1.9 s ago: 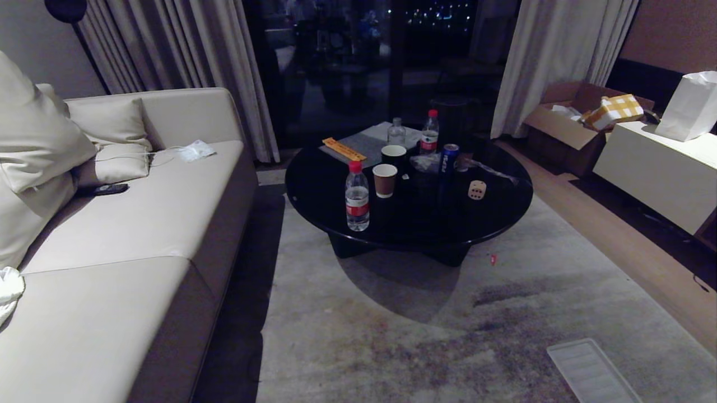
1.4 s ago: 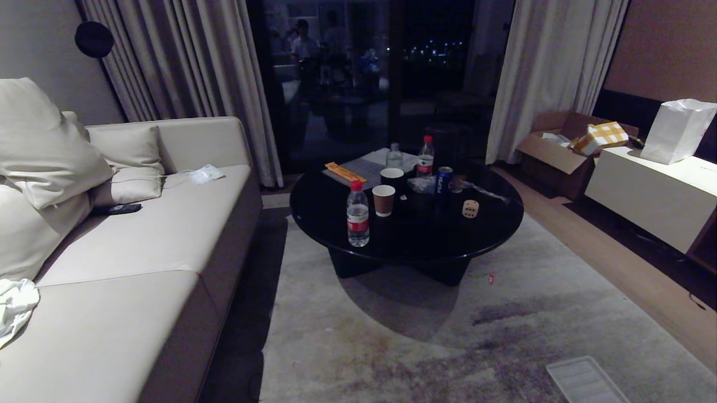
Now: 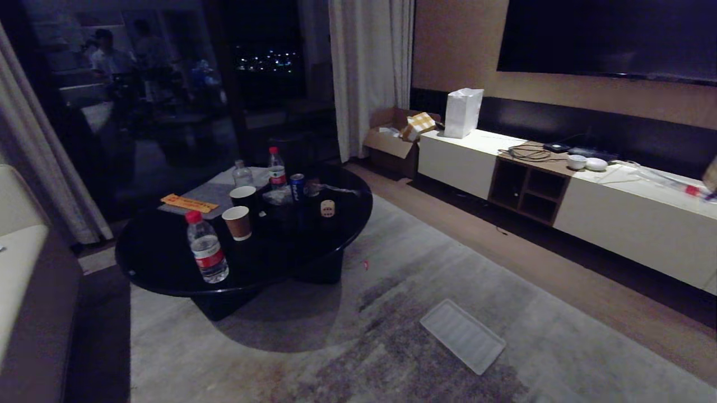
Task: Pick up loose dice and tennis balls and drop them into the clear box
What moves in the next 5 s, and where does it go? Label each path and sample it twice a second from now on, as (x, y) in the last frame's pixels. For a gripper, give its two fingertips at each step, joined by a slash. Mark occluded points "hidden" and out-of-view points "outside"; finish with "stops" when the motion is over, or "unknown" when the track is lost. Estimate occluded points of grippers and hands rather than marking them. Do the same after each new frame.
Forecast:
yellow-green tennis ball: hidden (505, 388) (444, 362) (440, 350) (437, 338) (435, 325) (435, 308) (437, 292) (439, 277) (443, 262) (446, 248)
wooden die with black pips: (327, 208) (249, 222) (159, 251) (144, 244) (129, 238) (112, 230) (92, 216) (68, 203) (40, 189) (11, 177) hidden

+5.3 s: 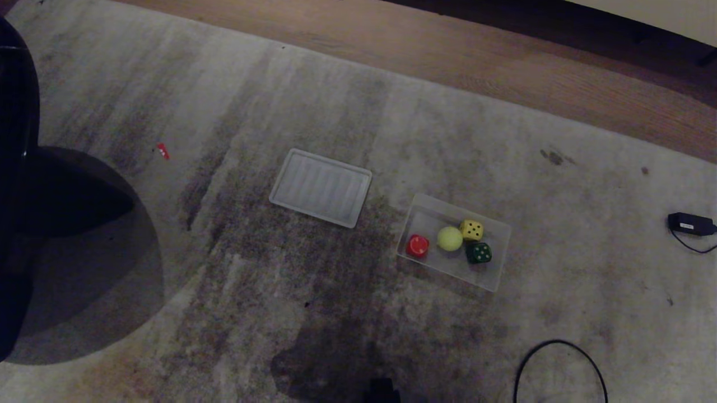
yellow-green tennis ball: (449, 238) (456, 225) (463, 211) (469, 201) (469, 200) (469, 200) (469, 200) (468, 199) (448, 180) (449, 176) (446, 174)
yellow-green tennis ball: hidden hidden hidden hidden hidden hidden (529, 208) (497, 187) (480, 204) (475, 208) (475, 208)
robot's right gripper: outside outside outside outside outside (681, 328)/(713, 338) (543, 217)/(564, 229) (493, 173)/(504, 187) (476, 174)/(493, 194) (503, 198)/(522, 216) (593, 287)/(594, 287)

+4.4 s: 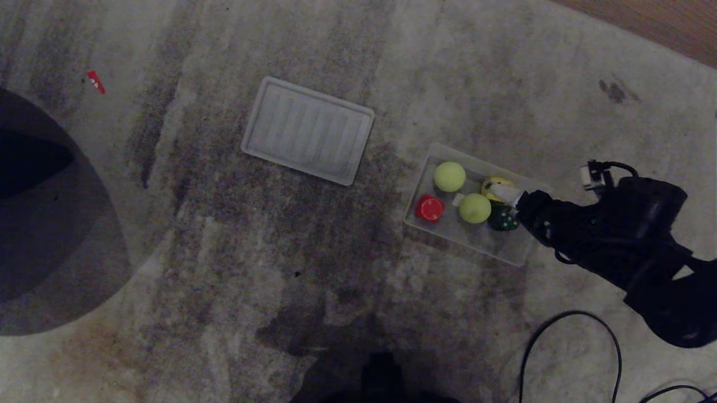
yellow-green tennis ball: (449, 177) (446, 174) (445, 172) (445, 172) (445, 172) (445, 172) (444, 174) (438, 188) (432, 203) (428, 219) (424, 235)
yellow-green tennis ball: (475, 208) (475, 208) (475, 208) (475, 208) (475, 208) (475, 208) (474, 209) (467, 220) (459, 233) (453, 246) (448, 260)
robot's right gripper: (490, 192)/(512, 212) (570, 266)/(576, 267) (674, 395)/(675, 395) outside outside stops

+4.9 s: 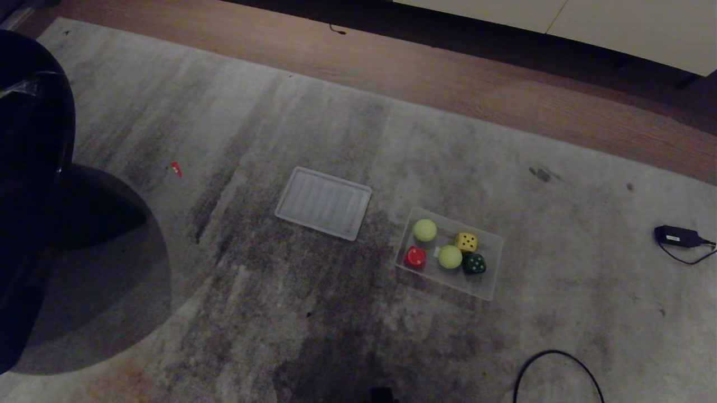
yellow-green tennis ball: (425, 231) (422, 246) (420, 262) (417, 277) (416, 293) (416, 309) (418, 319) (423, 329) (483, 349) (537, 376) hidden
yellow-green tennis ball: (449, 256) (446, 271) (443, 286) (441, 301) (439, 316) (438, 331) (440, 341) (445, 352) (506, 378) (559, 402) hidden
wooden die with black pips: hidden hidden hidden (73, 205) (96, 218) (115, 231) (127, 236) (146, 240) (242, 209) (324, 194) (398, 189)

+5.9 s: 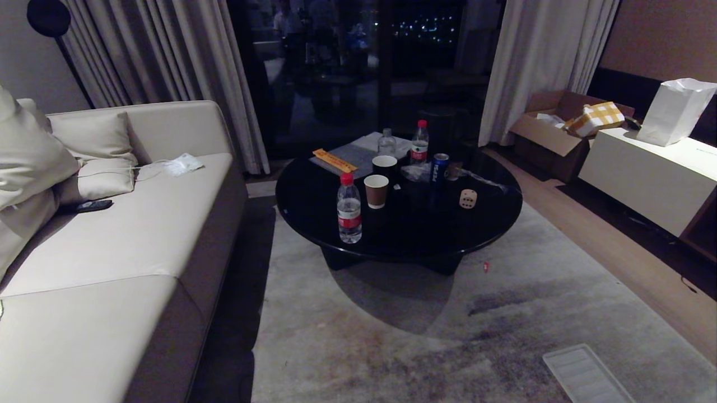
wooden die with black pips: (468, 198) (479, 216) (492, 236) (507, 262) (520, 283) (531, 292) (540, 287) (550, 281) (559, 278) stops
robot's right gripper: outside outside outside outside outside outside outside outside outside outside (646, 314)/(647, 315)

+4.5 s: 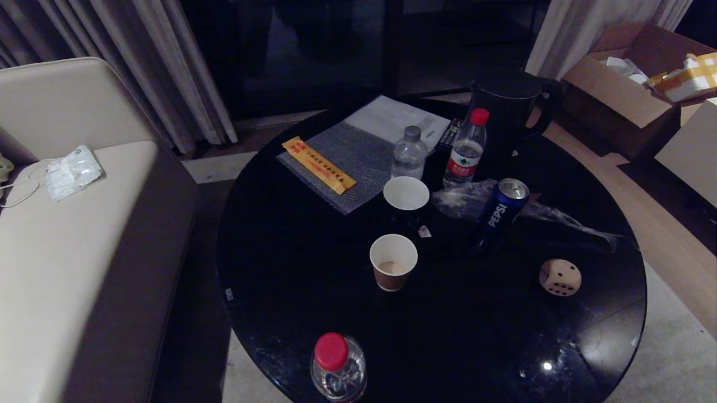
robot's right gripper: outside (652, 318)/(654, 318) (569, 272)/(598, 281) (543, 264)/(588, 275) (535, 262)/(586, 272) (525, 265)/(576, 274) (537, 271)/(568, 276) (548, 267)/(578, 271) (620, 319)/(658, 318) outside outside

